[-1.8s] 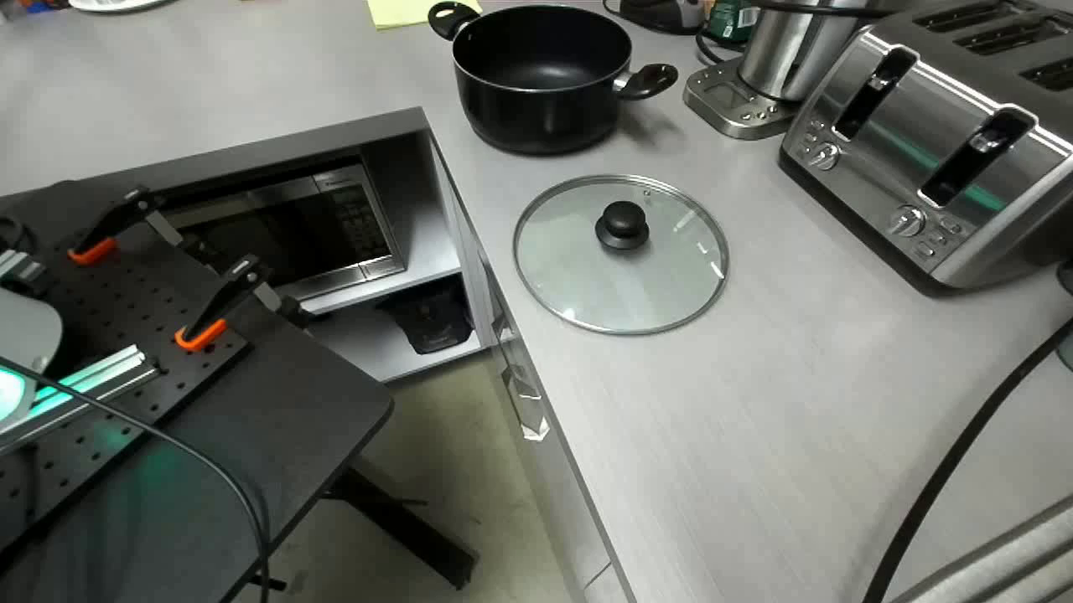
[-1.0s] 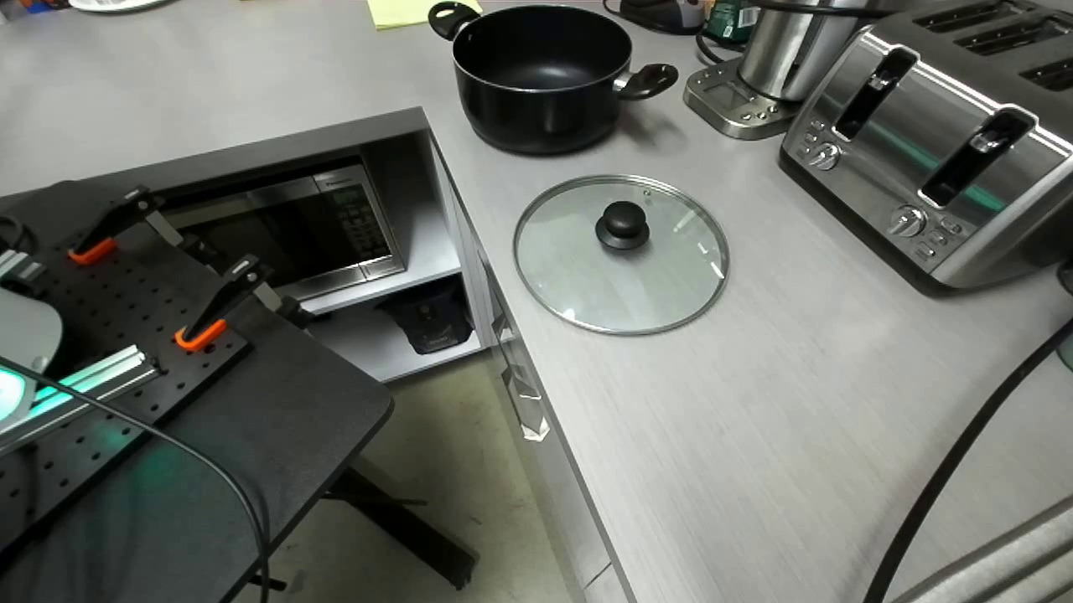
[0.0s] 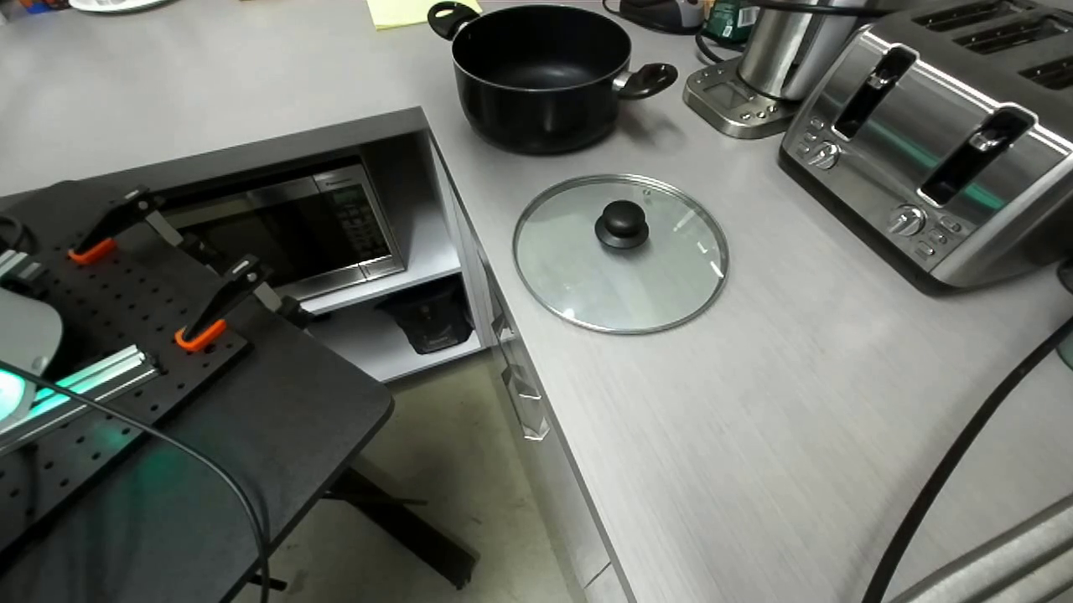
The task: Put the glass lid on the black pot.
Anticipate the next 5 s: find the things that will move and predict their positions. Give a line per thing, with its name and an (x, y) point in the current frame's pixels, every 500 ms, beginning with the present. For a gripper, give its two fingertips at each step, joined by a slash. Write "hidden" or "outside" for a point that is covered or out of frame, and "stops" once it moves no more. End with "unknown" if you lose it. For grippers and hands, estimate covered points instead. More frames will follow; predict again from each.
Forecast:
glass lid with black knob: (620, 253) (620, 253) (620, 253) (620, 253) (620, 253) (620, 253) (620, 253) (620, 253) (620, 251) (628, 239) (599, 206)
gripper: outside (503, 24)/outside (554, 124)/(523, 71) (580, 203)/(565, 146) (620, 230)/(611, 173) (625, 230)/(616, 176) (622, 233)/(611, 182) (625, 237)/(614, 188) (624, 231)/(618, 205) (631, 224)/(625, 198) (608, 188)/(600, 160)

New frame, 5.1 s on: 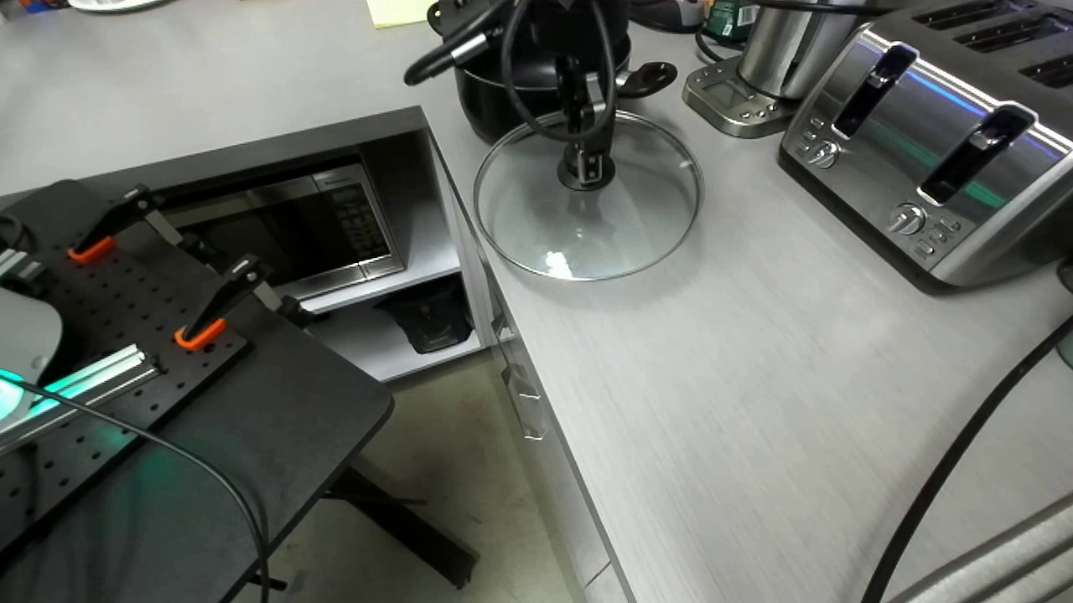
glass lid with black knob: (587, 194) (532, 152) (518, 102) (506, 46) (501, 0) (519, 0) (533, 0) (537, 5) (542, 20) (544, 29) (543, 33)
gripper: (591, 176)/(581, 148) (535, 131)/(520, 104) (522, 76)/(501, 52) (514, 12)/outside outside outside outside outside outside outside outside

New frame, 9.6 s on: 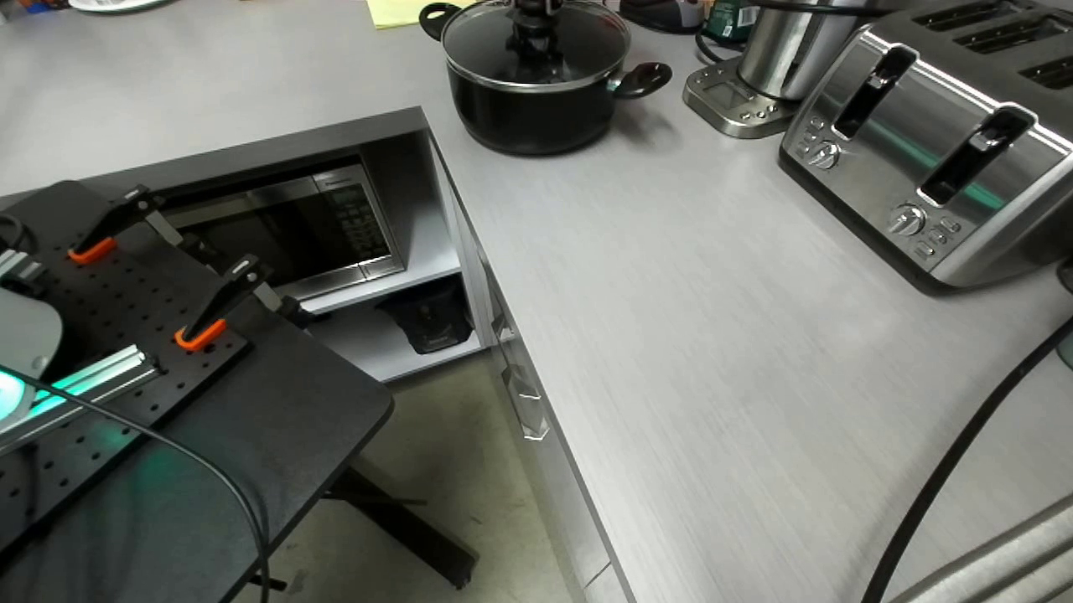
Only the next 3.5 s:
gripper: (550, 5)/outside (548, 3)/outside (544, 5)/outside (550, 9)/(520, 3) (553, 11)/(523, 5) (557, 8)/(526, 7) (555, 11)/(513, 10) outside

